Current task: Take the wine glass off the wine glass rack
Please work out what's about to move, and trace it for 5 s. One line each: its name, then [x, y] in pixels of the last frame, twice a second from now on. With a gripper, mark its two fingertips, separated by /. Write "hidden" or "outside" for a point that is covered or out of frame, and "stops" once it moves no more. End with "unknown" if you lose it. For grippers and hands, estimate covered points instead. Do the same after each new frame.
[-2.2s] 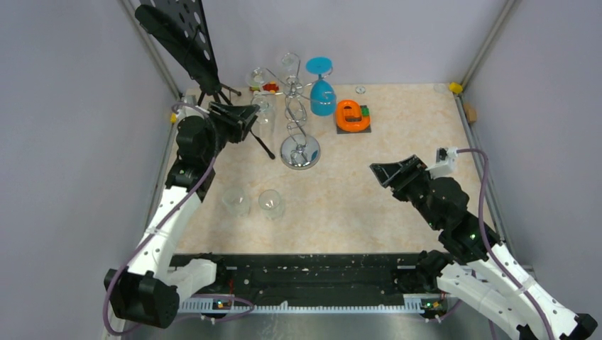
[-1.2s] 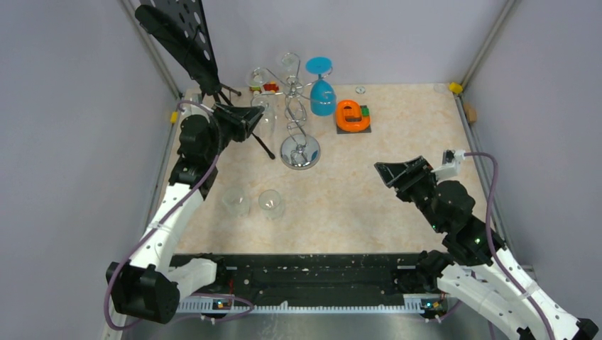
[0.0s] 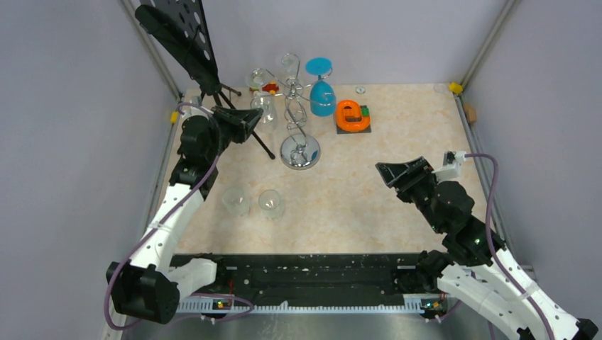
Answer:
clear wine glass: [267, 113] [267, 114] [264, 117] [263, 113] [263, 104] [269, 110] [273, 116] [270, 122] [276, 133] [282, 139] [287, 140]
robot's left gripper: [261, 111]/[261, 109] [261, 111]/[261, 109] [260, 110]/[260, 109] [256, 104]/[256, 104] [257, 99]/[257, 98] [267, 100]/[267, 100] [272, 107]/[273, 107] [267, 118]/[267, 118] [266, 135]/[266, 135] stops
robot's right gripper: [379, 163]/[388, 172] [379, 164]/[388, 173] [379, 163]/[388, 172] [379, 163]/[388, 172] [379, 164]/[388, 173] [379, 164]/[388, 173] [372, 163]/[384, 174] [356, 169]/[366, 176] [341, 165]/[345, 168] [319, 157]/[320, 157] [309, 152]/[303, 146]

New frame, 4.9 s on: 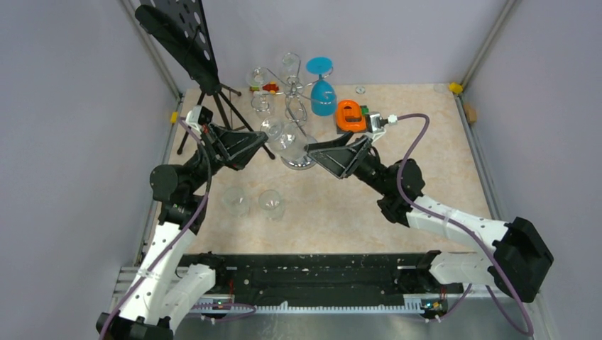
clear wine glass: [287, 140] [286, 145] [307, 144] [331, 144] [336, 153] [316, 173] [309, 185] [310, 192] [310, 199] stops
robot's left gripper: [265, 133]/[265, 133] [256, 137]/[256, 137] [257, 136]/[251, 134] [278, 146]/[265, 141] [240, 135]/[258, 139] [207, 151]/[233, 143] [198, 152]/[223, 141] [198, 152]/[223, 141] [198, 152]/[224, 141] [208, 151]/[233, 141] [213, 150]/[237, 139]
robot's right gripper: [310, 152]/[304, 147] [301, 168]/[295, 160] [299, 159]/[299, 159] [318, 145]/[318, 145] [340, 167]/[340, 167] [316, 193]/[316, 192] [304, 203]/[304, 203] [302, 206]/[304, 204] [293, 207]/[303, 196] [288, 164]/[299, 154] [331, 84]/[349, 87]

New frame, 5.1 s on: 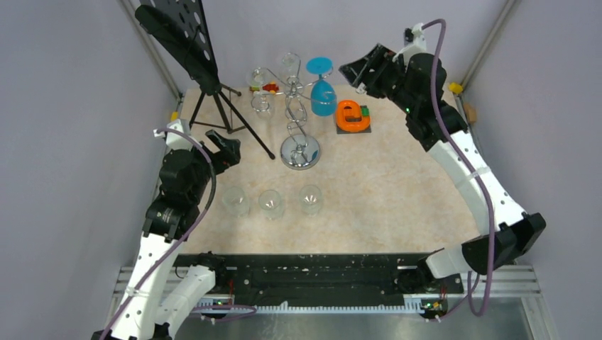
blue wine glass: [322, 89] [322, 89] [322, 89] [322, 89] [323, 89] [326, 86] [329, 83] [330, 82] [331, 83] [318, 82] [319, 75]
robot's right gripper: [342, 68]/[358, 75] [337, 65]/[342, 70] [331, 52]/[334, 57] [329, 51]/[334, 56] [325, 56]/[329, 61] [323, 58]/[326, 61] [319, 62]/[320, 63] [326, 60]/[326, 60] [329, 64]/[329, 64] [317, 63]/[317, 63] [313, 57]/[313, 57]

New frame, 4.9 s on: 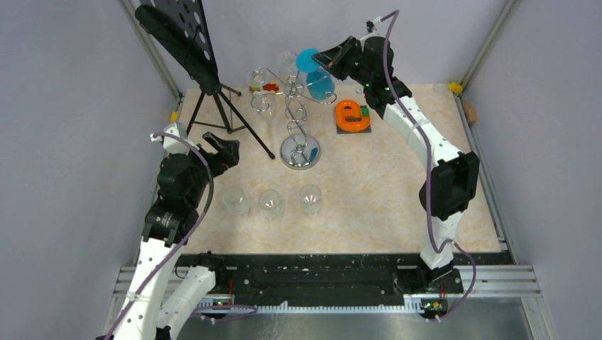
blue wine glass: [316, 77] [332, 68] [360, 91] [366, 119] [354, 139] [348, 149] [347, 149] [342, 148] [337, 149] [340, 149] [345, 163]
robot's left gripper: [214, 151]/[236, 140] [222, 149]/[244, 141] [244, 145]/[264, 148] [270, 145]/[280, 144] [319, 158]/[318, 151] [322, 150]/[318, 148] [321, 149]/[319, 149] [315, 147]/[313, 148] [304, 149]/[304, 149] [305, 146]/[305, 146] [343, 164]/[343, 164]
robot's right gripper: [313, 57]/[313, 57] [322, 44]/[322, 44] [360, 68]/[360, 68] [364, 113]/[364, 113] [375, 137]/[375, 137] [372, 141]/[372, 141] [374, 140]/[374, 140] [377, 142]/[377, 142] [376, 137]/[375, 138] [370, 138]/[371, 147] [420, 150]/[431, 161]

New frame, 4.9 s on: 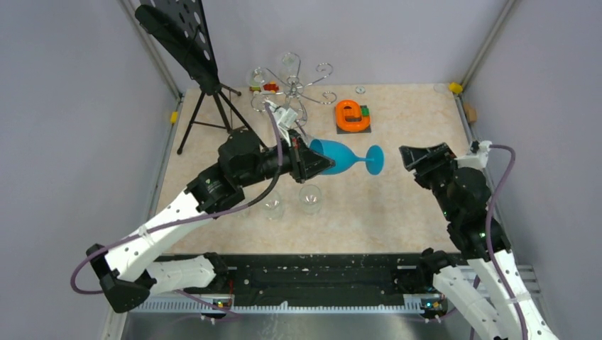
blue wine glass: [343, 158] [349, 177] [345, 190] stops
robot's left gripper: [335, 161]/[335, 161] [357, 180]/[357, 180] [348, 200]/[348, 200] [347, 195]/[354, 202] [347, 163]/[367, 180] [292, 126]/[321, 135] [237, 133]/[260, 125] [219, 131]/[230, 116] [239, 113]/[241, 99] [245, 91]/[246, 77] [250, 82]/[250, 73]
robot's right gripper: [403, 147]/[413, 157] [434, 161]/[447, 173] [437, 165]/[450, 177] [434, 166]/[447, 178] [431, 167]/[443, 179] [426, 161]/[438, 173] [413, 159]/[423, 170] [415, 160]/[424, 170] [413, 161]/[421, 171] [420, 166]/[428, 176] [419, 165]/[427, 176]

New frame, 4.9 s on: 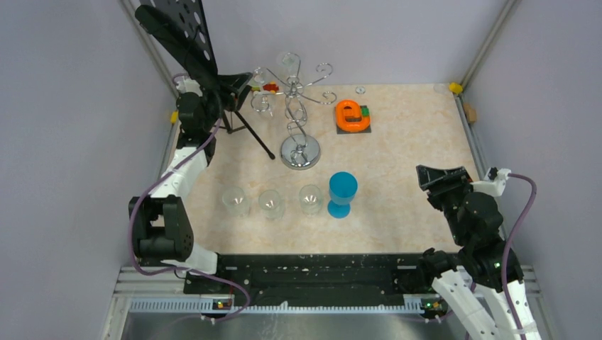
robot's left gripper: [249, 83]/[249, 73] [253, 81]/[252, 77] [253, 82]/[253, 80] [250, 82]/[250, 80] [252, 78]/[252, 78] [254, 78]/[254, 76] [253, 76]/[253, 76] [245, 72]/[245, 72] [252, 70]/[252, 70] [257, 70]/[257, 70] [254, 77]/[254, 77]

